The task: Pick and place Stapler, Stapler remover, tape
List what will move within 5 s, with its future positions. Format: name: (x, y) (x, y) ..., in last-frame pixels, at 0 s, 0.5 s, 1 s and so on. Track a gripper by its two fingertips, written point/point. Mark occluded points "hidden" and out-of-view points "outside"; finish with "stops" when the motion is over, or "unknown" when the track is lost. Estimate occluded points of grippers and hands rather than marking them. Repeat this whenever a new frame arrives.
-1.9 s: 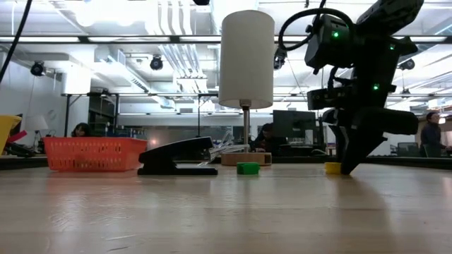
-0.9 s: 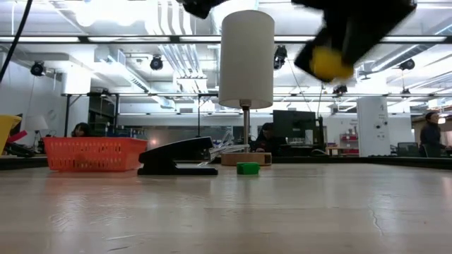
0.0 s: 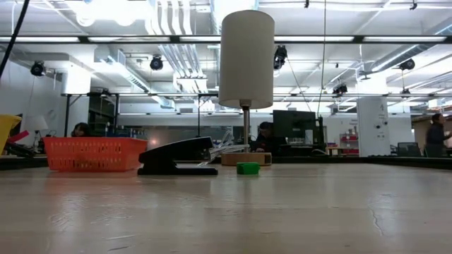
robot's right gripper: outside outside outside outside outside outside (394, 1)/(351, 45) (368, 22)/(367, 23) (339, 8)/(339, 8) (374, 49)/(374, 49) (383, 54)/(383, 54)

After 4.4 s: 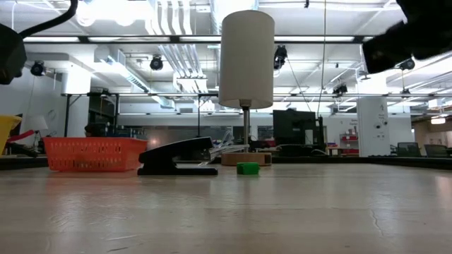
robot's left gripper: outside outside outside outside outside (112, 54)/(104, 33) (159, 101)/(159, 101) (172, 136)/(171, 141) (177, 141)/(177, 148) (179, 146)/(178, 152) (179, 153)/(179, 155)
robot's right gripper: (372, 41)/(372, 41) (381, 53)/(381, 53) (386, 59)/(386, 59) stops

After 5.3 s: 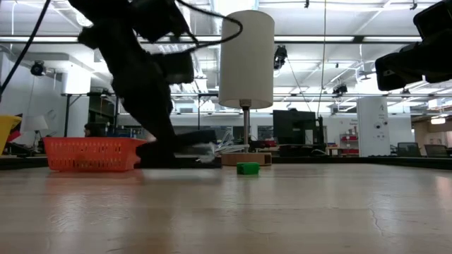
black stapler: (177, 150) (66, 46) hidden hidden hidden hidden hidden hidden hidden hidden hidden
yellow plastic bin: (6, 133) (6, 133) (6, 133) (6, 134) (8, 141) stops
robot's left gripper: (176, 148)/(175, 148) (81, 49)/(70, 25) outside outside outside (72, 37)/(62, 10) (177, 54)/(186, 45) (229, 130)/(244, 130) (241, 160)/(256, 165) (243, 166)/(257, 170) (245, 168)/(254, 170)

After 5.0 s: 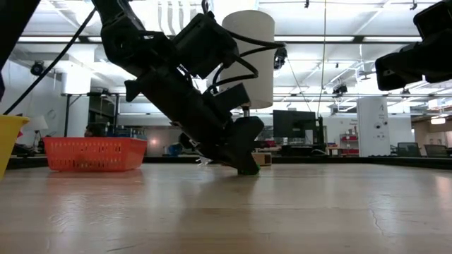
green staple remover: (248, 168) (223, 150) (197, 131) hidden hidden hidden hidden hidden hidden hidden hidden
robot's left gripper: (245, 168)/(254, 170) (246, 166)/(252, 168) (234, 148)/(237, 146) (77, 58)/(63, 39) outside outside (86, 72)/(80, 56) (165, 82)/(178, 79) (220, 85)/(220, 84) (160, 67)/(160, 67) (129, 53)/(128, 52)

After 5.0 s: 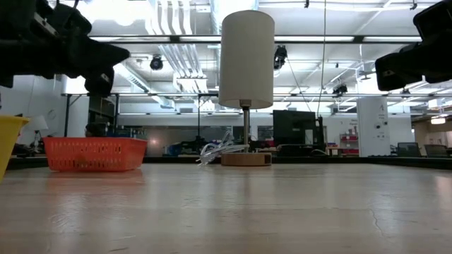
robot's left gripper: (129, 53)/(128, 52) (114, 54)/(113, 53) (102, 75)/(101, 74) stops

